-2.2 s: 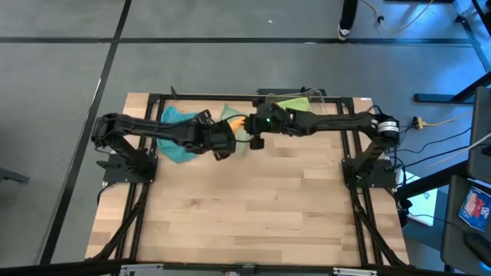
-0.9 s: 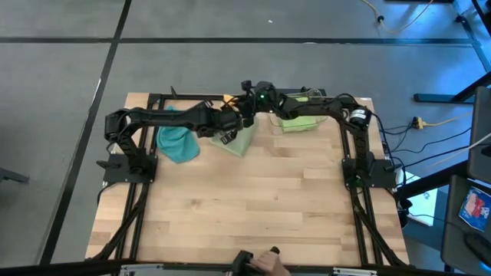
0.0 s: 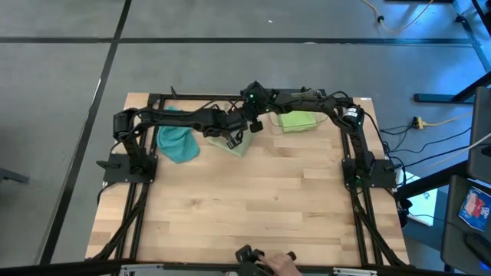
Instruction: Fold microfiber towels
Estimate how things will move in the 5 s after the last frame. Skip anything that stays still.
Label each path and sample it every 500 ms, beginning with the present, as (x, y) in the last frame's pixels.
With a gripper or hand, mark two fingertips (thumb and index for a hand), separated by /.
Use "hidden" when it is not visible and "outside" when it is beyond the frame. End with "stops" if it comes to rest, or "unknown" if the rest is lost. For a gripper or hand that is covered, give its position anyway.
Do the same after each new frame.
orange microfiber towel: (236, 116) (238, 119) (237, 128) stops
teal microfiber towel: (177, 136) (177, 136) (177, 136) (177, 136) (177, 136) (177, 136) (177, 136) (196, 156) (225, 186) (239, 190) (242, 191)
human hand: (255, 263)/(259, 256) (269, 265)/(272, 258) outside outside outside outside outside outside outside outside outside
robot's left gripper: (229, 125)/(229, 125) (231, 125)/(234, 128) (239, 132)/(242, 136) (214, 133)/(217, 138) (185, 147)/(187, 151) (183, 159)/(185, 163) (181, 157)/(182, 160) (211, 180)/(211, 180) (252, 201)/(252, 201) (267, 203)/(267, 203) (267, 203)/(267, 203)
robot's right gripper: (240, 114)/(240, 113) (251, 114)/(250, 108) (272, 113)/(271, 106) (298, 121)/(298, 113) (320, 143)/(320, 136) (333, 147)/(333, 140) (333, 146)/(333, 139) (333, 146)/(333, 139) (331, 149)/(330, 142) (309, 188)/(303, 181) (290, 187)/(286, 178)

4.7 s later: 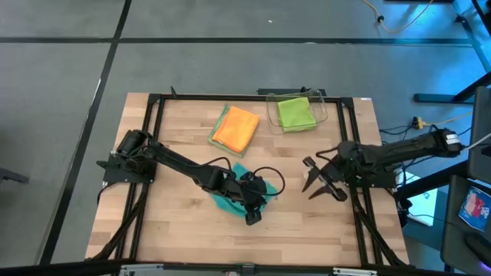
teal microfiber towel: (242, 191) (242, 191) (242, 191) (242, 191) (241, 191) (250, 183) (266, 172) (275, 165) (294, 176) (281, 194) (258, 199)
robot's left gripper: (267, 203)/(267, 203) (267, 203)/(267, 203) (267, 201)/(267, 201) (267, 201)/(267, 201) (267, 201)/(267, 201) (255, 188)/(257, 193) (249, 192)/(251, 197) (249, 200)/(251, 206) (252, 210)/(253, 216) stops
robot's right gripper: (309, 198)/(303, 191) (285, 190)/(279, 178) (277, 203)/(270, 190) (271, 194)/(268, 184) (269, 187)/(269, 187) (273, 177)/(273, 177) (280, 153)/(280, 153) (290, 141)/(290, 141) (306, 159)/(306, 159) (286, 165)/(286, 165) (252, 178)/(252, 176)

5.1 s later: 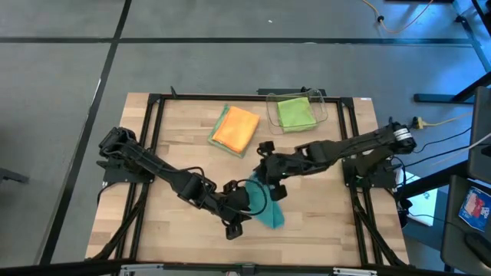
teal microfiber towel: (255, 198) (252, 195) (252, 195) (252, 195) (252, 195) (251, 195) (250, 194) (255, 191) (261, 189) stops
robot's left gripper: (251, 211)/(252, 218) (251, 207)/(252, 214) (251, 206)/(252, 212) (248, 204)/(250, 211) (249, 202)/(250, 209) (250, 199)/(251, 206) (250, 198)/(251, 205) (247, 196)/(248, 203) (246, 182)/(247, 189) (239, 186)/(241, 195) (229, 190)/(232, 199)
robot's right gripper: (255, 176)/(254, 172) (279, 162)/(277, 150) (299, 184)/(298, 174) (283, 184)/(284, 177) (273, 181)/(276, 176) (263, 188)/(265, 182) (254, 186)/(254, 185) (262, 177)/(262, 177) (274, 186)/(274, 185) stops

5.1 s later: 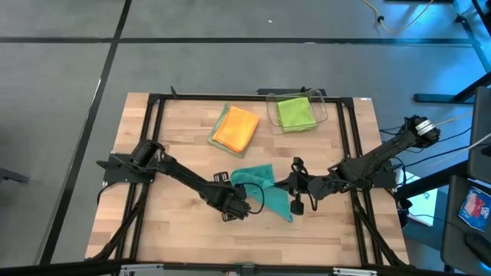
teal microfiber towel: (262, 189) (262, 189) (263, 189) (265, 185) (267, 171) (265, 156) (264, 152) (261, 155) (258, 158) (255, 173) (256, 188)
robot's left gripper: (230, 190)/(232, 199) (232, 191)/(233, 199) (233, 194)/(233, 194) (228, 175)/(228, 175) (230, 158)/(230, 158) (231, 148)/(231, 148) (227, 144)/(227, 144) (221, 137)/(221, 137) (223, 146)/(223, 146) (212, 174)/(212, 174) (219, 197)/(219, 197)
robot's right gripper: (274, 186)/(274, 186) (274, 186)/(274, 186) (274, 186)/(274, 186) (274, 181)/(274, 180) (277, 162)/(277, 162) (285, 141)/(285, 141) (289, 139)/(289, 138) (290, 137)/(290, 136) (285, 143)/(286, 143) (285, 172)/(285, 172) (274, 204)/(274, 204)

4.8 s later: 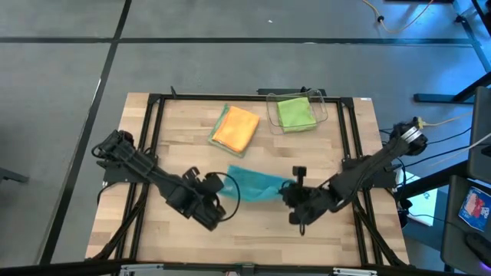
robot's left gripper: (215, 190)/(215, 190) (219, 202)/(219, 202) (225, 196)/(225, 196) (226, 175)/(226, 175) (230, 168)/(230, 168) (227, 165)/(229, 169) (225, 176)/(227, 182) (232, 190)/(233, 197) (230, 189)/(230, 196) (233, 196)/(233, 203) (235, 188)/(236, 195)
robot's right gripper: (280, 191)/(280, 191) (274, 211)/(274, 211) (276, 212)/(276, 212) (290, 192)/(290, 192) (289, 182)/(290, 182) (291, 183)/(294, 179) (292, 187)/(296, 181) (288, 214)/(288, 206) (291, 207)/(291, 200) stops

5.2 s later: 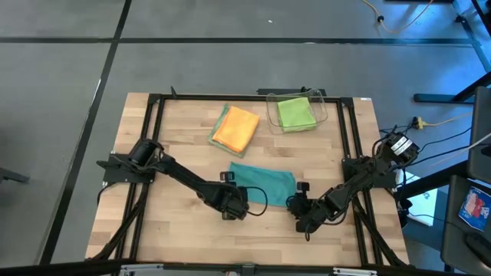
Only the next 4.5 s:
teal microfiber towel: (262, 186) (262, 186) (262, 186) (263, 190) (264, 198) (265, 190) (265, 195) (264, 200) (257, 191) (253, 186)
robot's left gripper: (235, 187)/(235, 194) (234, 189)/(235, 193) (236, 190)/(236, 190) (236, 193)/(236, 193) (240, 198)/(240, 198) (229, 187)/(229, 187) (225, 197)/(225, 197) (230, 204)/(230, 204) (228, 192)/(228, 192) (230, 174)/(230, 174)
robot's right gripper: (288, 208)/(289, 201) (288, 209)/(288, 201) (287, 206)/(288, 204) (285, 205)/(285, 205) (281, 204)/(281, 204) (285, 191)/(285, 191) (288, 190)/(288, 190) (286, 195)/(286, 195) (287, 183)/(287, 183) (286, 173)/(287, 172)

